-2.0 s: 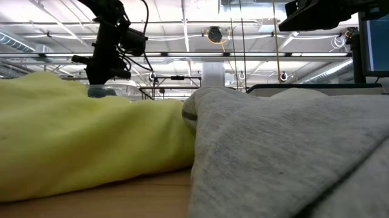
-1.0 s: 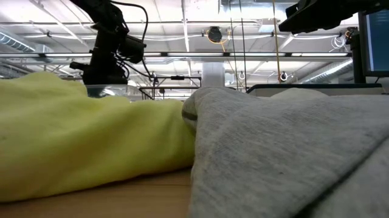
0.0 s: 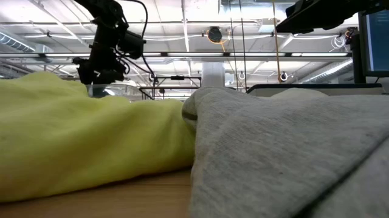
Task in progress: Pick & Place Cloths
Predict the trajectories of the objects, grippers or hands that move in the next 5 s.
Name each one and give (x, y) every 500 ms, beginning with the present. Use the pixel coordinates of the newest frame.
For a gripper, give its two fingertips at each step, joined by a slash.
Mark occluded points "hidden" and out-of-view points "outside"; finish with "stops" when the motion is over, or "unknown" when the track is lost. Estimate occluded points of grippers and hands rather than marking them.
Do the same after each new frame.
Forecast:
robot's left gripper: (85, 94)/(94, 99) (91, 72)/(103, 74) (122, 55)/(132, 52) (163, 34)/(167, 28) (195, 68)/(198, 71) (210, 87)/(218, 94) (209, 102)/(216, 113) (209, 109)/(215, 122) (209, 114)/(216, 126) (211, 121)/(216, 128) (219, 128)/(219, 129)
robot's right gripper: (284, 26)/(278, 29) (284, 26)/(278, 29) (284, 26)/(278, 29) (285, 27)/(278, 30) (290, 38)/(283, 40) (291, 41)/(284, 42) stops

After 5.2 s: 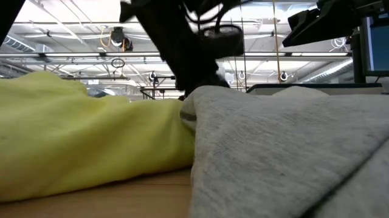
black sock: hidden (204, 94) (192, 56) (173, 24) (153, 9) (136, 19) (128, 43) (126, 69) (128, 83) (127, 90) (122, 94)
robot's left gripper: (224, 112)/(224, 113) (215, 71)/(215, 71) (202, 10)/(202, 10) outside outside outside (137, 8)/(137, 8) (137, 34)/(137, 34) (134, 53)/(134, 53) (131, 64)/(131, 64) (125, 70)/(125, 70)

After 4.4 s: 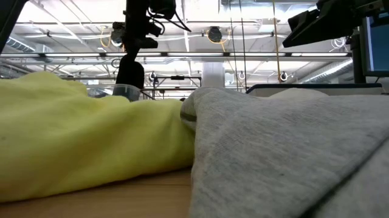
black sock: (128, 89) (123, 93) (117, 97) (112, 101) (110, 102) stops
robot's left gripper: (132, 62)/(132, 62) (127, 68)/(127, 68) (103, 89)/(103, 89) (95, 93)/(95, 93) (93, 88)/(95, 91) (92, 82)/(97, 88) (108, 59)/(115, 61) (122, 50)/(127, 47) (112, 34)/(116, 28) (113, 23)/(115, 15) (112, 73)/(108, 76)

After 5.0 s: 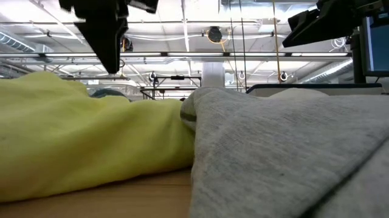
black cloth with white tag: hidden hidden hidden hidden hidden hidden hidden hidden (88, 107) (94, 78) (141, 38)
robot's left gripper: (112, 73)/(108, 76) (105, 78)/(105, 84) (85, 93)/(84, 105) (81, 94)/(77, 107) (100, 99)/(96, 109) (88, 121)/(84, 135) (81, 139)/(78, 151) (68, 134)/(68, 135) (75, 93)/(75, 93) (99, 68)/(99, 68) (154, 19)/(154, 19)
robot's right gripper: (292, 42)/(285, 44) (292, 42)/(285, 44) (292, 42)/(285, 44) (292, 42)/(285, 44) (292, 42)/(285, 44) (292, 42)/(285, 44) (292, 42)/(285, 44) (292, 42)/(285, 44) (291, 41)/(284, 43) (287, 32)/(280, 34) (287, 32)/(280, 34)

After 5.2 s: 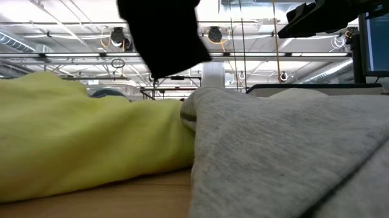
black cloth with white tag: (164, 21) (199, 4) (185, 18) (181, 35) (188, 51) (192, 74) (191, 102) (188, 103) (184, 104) hidden hidden
robot's left gripper: outside outside (187, 5)/(187, 5) (181, 28)/(181, 28) (194, 40)/(194, 40) (198, 70)/(198, 70) (196, 100)/(196, 100) (193, 102)/(193, 102) (187, 106)/(191, 107) (180, 95)/(189, 95) (185, 57)/(191, 53)
robot's right gripper: (287, 32)/(280, 35) (287, 32)/(280, 35) (287, 32)/(280, 35) (287, 32)/(280, 35) (288, 34)/(281, 36) (288, 35)/(282, 38) (289, 37)/(282, 39) (289, 37)/(283, 39) (289, 37)/(283, 39) (288, 35)/(282, 38) (290, 4)/(281, 10)

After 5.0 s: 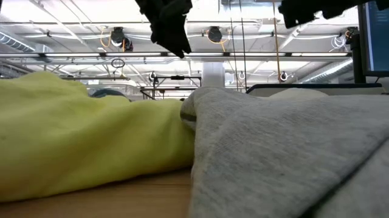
maroon cloth with white tag: (188, 120) (188, 120) (188, 120) (188, 120) (188, 120) (188, 120) (188, 120) (188, 120) (188, 120) (185, 114) (178, 88)
robot's left gripper: (185, 57)/(191, 53) (165, 53)/(168, 47) (135, 54)/(137, 46) (123, 55)/(122, 47) (115, 60)/(112, 52) (110, 65)/(106, 58) stops
robot's right gripper: (290, 4)/(281, 10) (270, 9)/(261, 13) (251, 29)/(240, 34) (218, 57)/(208, 57) (189, 82)/(185, 79) (186, 108)/(183, 101) (185, 109)/(182, 105) (185, 109)/(181, 106) (184, 108)/(183, 108) (176, 96)/(176, 96) (172, 39)/(172, 39)

